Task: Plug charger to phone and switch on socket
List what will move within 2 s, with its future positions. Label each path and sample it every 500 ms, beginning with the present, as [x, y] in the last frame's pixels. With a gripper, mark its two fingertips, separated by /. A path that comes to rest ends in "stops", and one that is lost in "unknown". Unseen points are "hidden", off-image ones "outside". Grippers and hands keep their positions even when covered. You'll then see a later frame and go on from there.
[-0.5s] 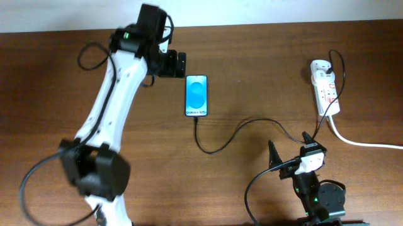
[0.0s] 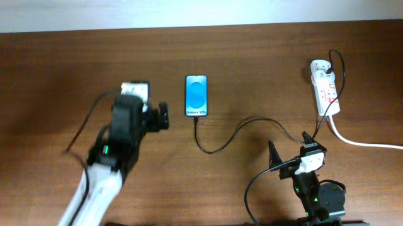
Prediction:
robot's left gripper: [130, 104]/[163, 104] [108, 144]/[140, 140] [99, 146]/[132, 140] stops

